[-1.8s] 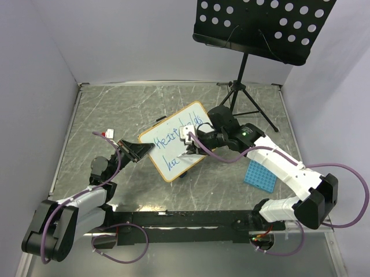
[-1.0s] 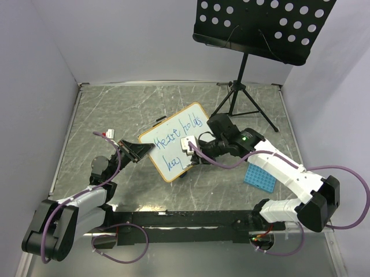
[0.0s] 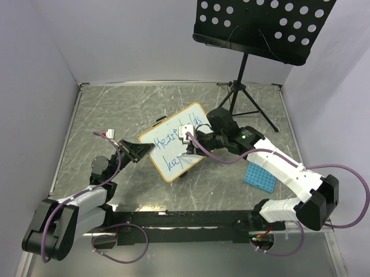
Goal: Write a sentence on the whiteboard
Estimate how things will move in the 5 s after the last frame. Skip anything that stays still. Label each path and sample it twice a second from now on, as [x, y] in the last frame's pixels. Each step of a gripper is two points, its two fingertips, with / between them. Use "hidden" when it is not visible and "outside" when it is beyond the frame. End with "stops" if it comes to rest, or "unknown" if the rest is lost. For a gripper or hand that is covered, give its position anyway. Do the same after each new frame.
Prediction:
white marker pen: [188, 152] [189, 150] [192, 151] [193, 154] [191, 154] [192, 149] [195, 150] [197, 156] [196, 153] [194, 147] [194, 145]
robot's right gripper: [186, 152]/[186, 150] [187, 150]/[187, 148] [188, 150]/[188, 148] [189, 155]/[189, 153] [188, 154]/[188, 152] [191, 148]/[191, 146] [192, 150]/[192, 148] [194, 156]/[194, 154] [194, 155]/[194, 153] [191, 148]/[191, 146] [192, 144]/[192, 142]

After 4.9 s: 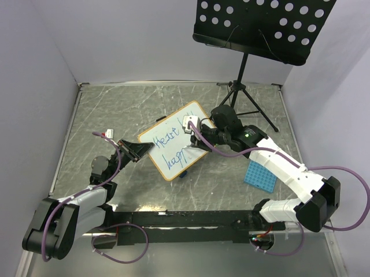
white marker pen: [194, 145] [196, 147] [197, 149] [197, 149] [198, 145] [199, 141] [197, 140] [197, 139] [197, 138] [197, 140] [198, 142]
robot's right gripper: [191, 144]/[192, 142] [193, 145]/[193, 143] [194, 149]/[194, 147] [192, 151]/[192, 149] [196, 144]/[196, 142] [199, 140]/[199, 138] [197, 140]/[197, 138] [195, 138]/[196, 137] [194, 138]/[195, 136] [195, 139]/[195, 137] [196, 143]/[196, 141]

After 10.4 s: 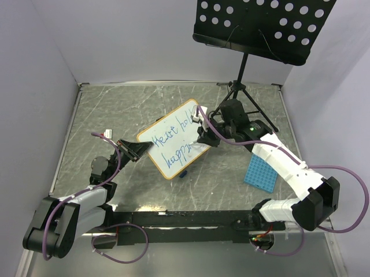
white marker pen: [201, 141] [202, 138] [203, 140] [205, 142] [205, 139] [205, 135] stops
robot's right gripper: [198, 140]/[198, 138] [199, 136]/[199, 134] [200, 140]/[201, 138] [202, 143]/[202, 141] [202, 139]/[203, 138] [205, 133]/[205, 132] stops

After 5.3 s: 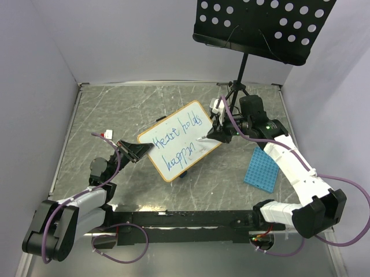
white marker pen: [208, 136] [207, 138] [207, 140] [208, 138] [208, 136] [207, 137] [206, 140] [206, 140] [208, 139] [211, 131] [213, 127]
robot's right gripper: [207, 135]/[208, 134] [206, 138]/[207, 136] [205, 140]/[205, 138] [206, 137]/[207, 135] [205, 135]/[206, 134] [203, 137]/[204, 136] [204, 139]/[204, 138] [204, 140]/[205, 139] [206, 139]/[206, 137] [210, 130]/[211, 128] [212, 126]/[213, 124]

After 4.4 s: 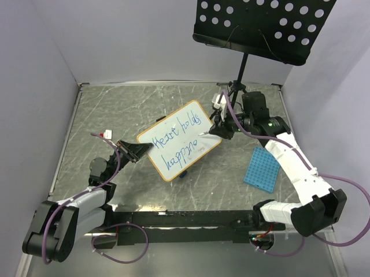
robot's right gripper: [209, 131]/[210, 129] [212, 126]/[213, 125] [211, 128]/[212, 126] [210, 131]/[211, 129] [208, 133]/[209, 132] [210, 135]/[210, 133] [208, 140]/[209, 138] [211, 136]/[211, 134] [213, 128]/[214, 127] [211, 129]/[212, 128] [211, 132]/[212, 130]

